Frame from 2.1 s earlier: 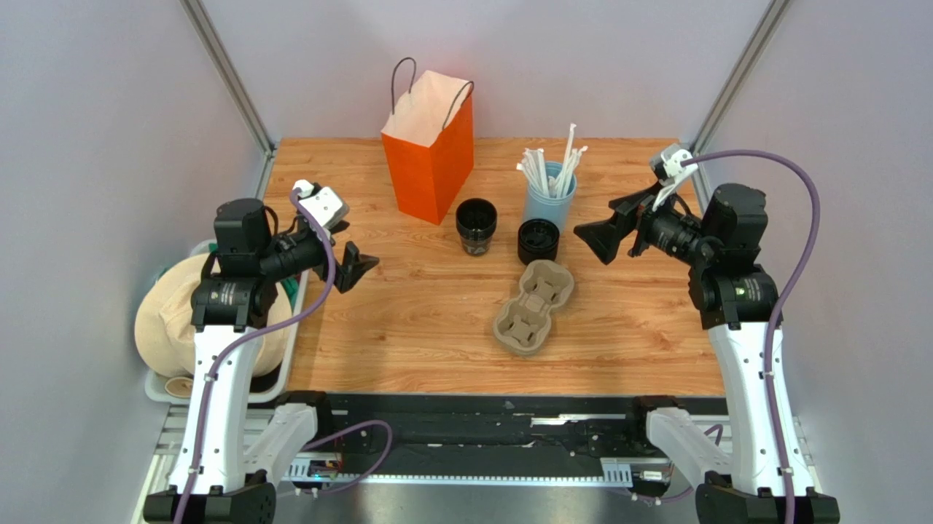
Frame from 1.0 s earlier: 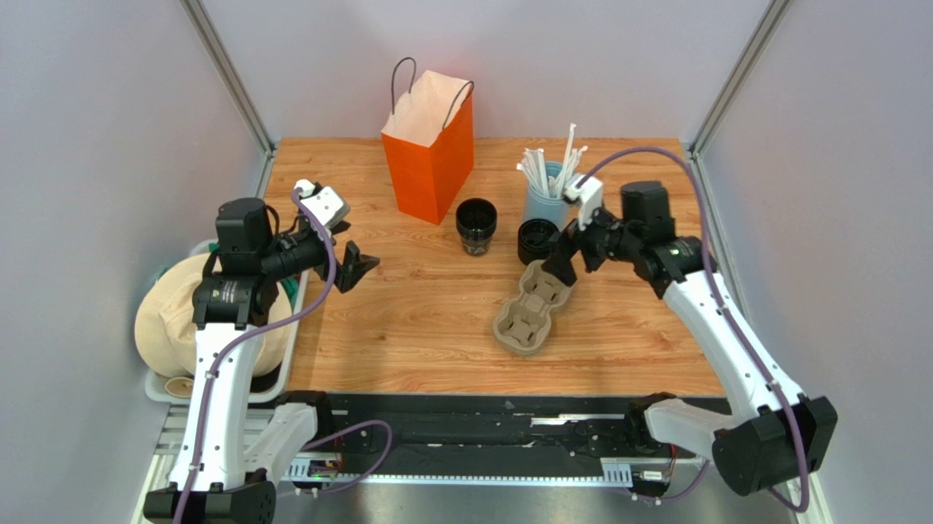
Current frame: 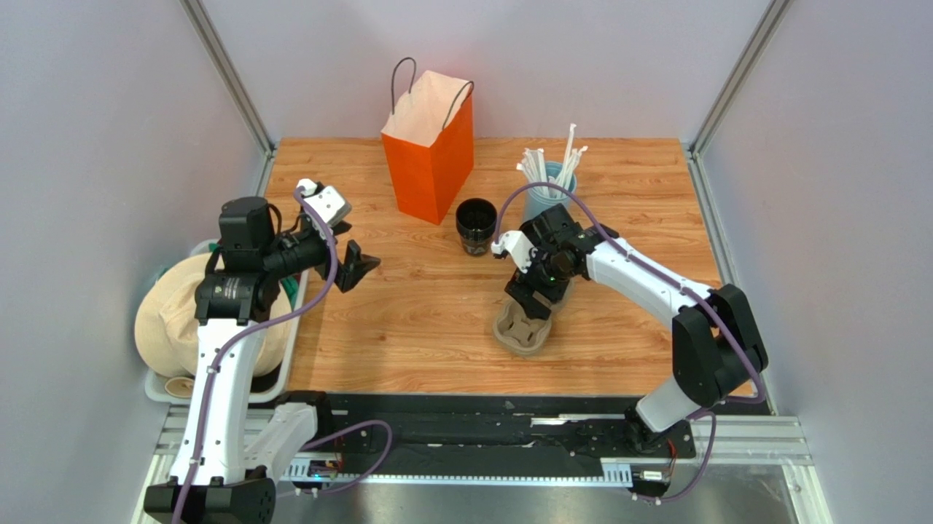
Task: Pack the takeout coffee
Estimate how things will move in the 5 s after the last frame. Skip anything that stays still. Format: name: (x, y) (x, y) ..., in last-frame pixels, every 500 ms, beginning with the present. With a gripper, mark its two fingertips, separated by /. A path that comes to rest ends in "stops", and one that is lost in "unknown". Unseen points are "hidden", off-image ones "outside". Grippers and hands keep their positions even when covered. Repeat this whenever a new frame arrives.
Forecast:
brown pulp cup carrier: (534, 304) (535, 301) (557, 292) (594, 271) (620, 238) (625, 229) (624, 230) (624, 230) (624, 227) stops
brown pulp cup carrier stack: (534, 309) (535, 306) (557, 296) (594, 275) (620, 243) (625, 233) stops
robot's right gripper: (530, 317)/(543, 289) (536, 313)/(544, 296) (556, 303)/(566, 287) (593, 280)/(605, 266) (618, 249)/(630, 236) (624, 243)/(639, 228) (621, 241)/(635, 227) (624, 234)/(633, 226) (625, 231)/(633, 224) (630, 214)/(638, 205) (626, 222)/(637, 213)

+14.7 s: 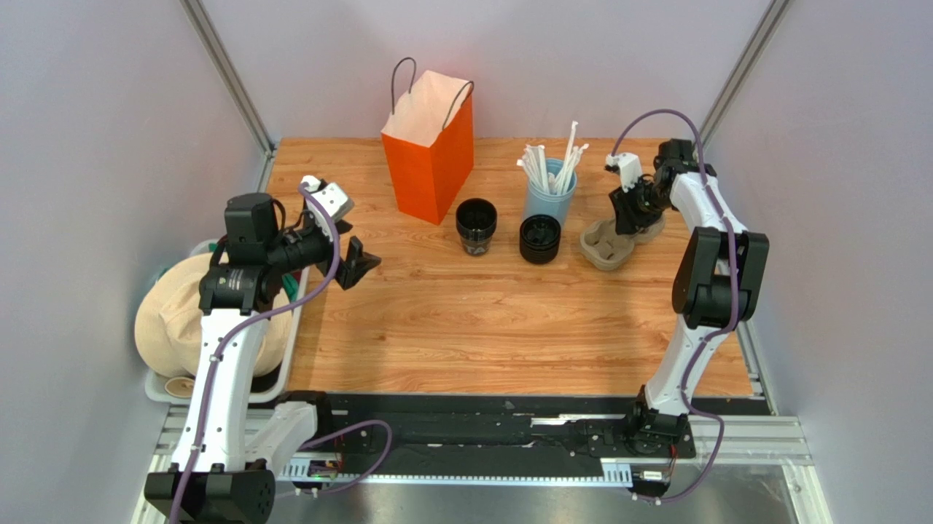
robot's left gripper: (352, 228)/(379, 258) (352, 228)/(379, 258) (352, 228)/(379, 258) (352, 228)/(379, 258) (352, 228)/(379, 258) (352, 228)/(379, 259) (345, 213)/(375, 243) (338, 101)/(373, 123) (383, 85)/(410, 101) (391, 89)/(400, 94) (392, 100)/(392, 100)
robot's right gripper: (619, 231)/(629, 225) (620, 232)/(629, 226) (620, 228)/(630, 222) (622, 223)/(632, 217) (618, 228)/(629, 222) (607, 235)/(625, 225) (614, 223)/(645, 207) (623, 223)/(661, 212) (622, 231)/(661, 222) (619, 234)/(656, 225) (616, 236)/(653, 226)

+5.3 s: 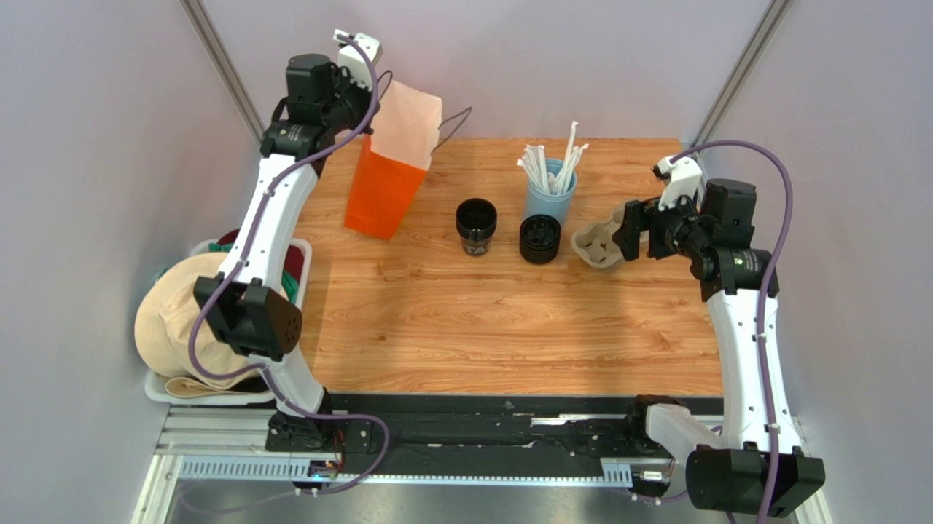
brown pulp cup carrier: (617, 233) (617, 233) (617, 233) (617, 233) (617, 233) (617, 233) (617, 233) (617, 233) (617, 232) (613, 216) (600, 178)
orange paper bag: (394, 159) (390, 205) (399, 259) (425, 268) (413, 257) (399, 261) stops
robot's left gripper: (378, 105)/(378, 105) (375, 153)/(375, 153) (374, 195)/(374, 195) (389, 208)/(389, 208) (384, 210)/(388, 212) (357, 196)/(385, 209) (321, 194)/(360, 214) (308, 208)/(350, 228) (308, 210)/(350, 230) (309, 210)/(350, 230) (306, 192)/(348, 211)
robot's right gripper: (615, 237)/(651, 226) (614, 237)/(649, 226) (612, 238)/(647, 227) (612, 238)/(647, 227) (616, 227)/(650, 215) (617, 217)/(648, 203) (612, 221)/(641, 207) (608, 240)/(634, 223) (610, 243)/(630, 230) (614, 239)/(624, 232) (604, 186)/(615, 174)

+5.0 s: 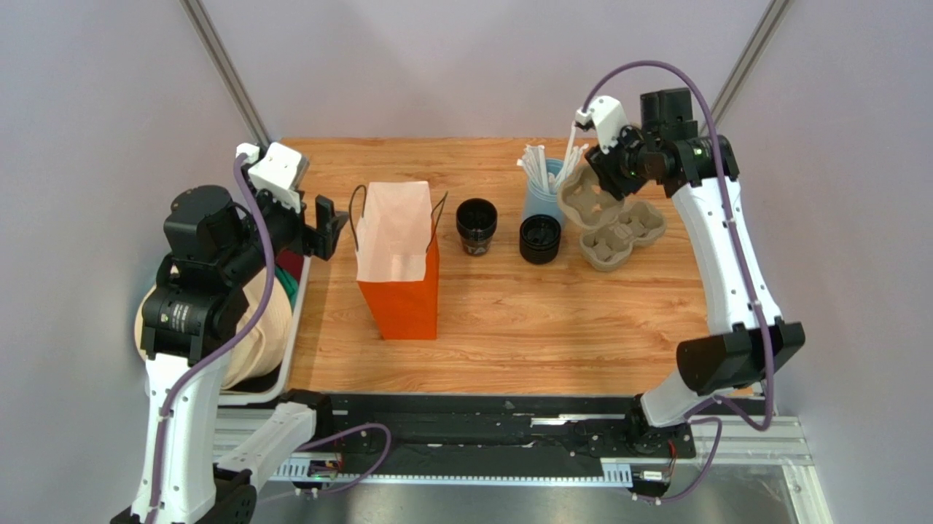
brown pulp cup carrier: (604, 179) (524, 147) (474, 134) (441, 140) (412, 173) (403, 200) (407, 226) (409, 246) (415, 260) (417, 265) (417, 276)
orange paper bag: (399, 261) (399, 261) (399, 261) (399, 261) (399, 261) (402, 262) (407, 267) (412, 275) (415, 281) stops
robot's left gripper: (306, 192)/(348, 211) (321, 175)/(361, 194) (338, 180)/(359, 190) (339, 185)/(355, 193) (327, 182)/(344, 189) (333, 182)/(350, 189) (342, 187)/(354, 192) (348, 189)/(359, 194) (359, 196)/(361, 197) (358, 197)/(358, 197) (348, 195)/(348, 195)
robot's right gripper: (603, 186)/(615, 174) (522, 155)/(531, 137) (473, 137)/(482, 118) (424, 156)/(431, 137) (410, 184)/(414, 166) (401, 205)/(403, 188) (408, 242)/(407, 224) (408, 257)/(409, 240) (413, 266)/(415, 249) (417, 271)/(419, 255) (418, 278)/(420, 261)

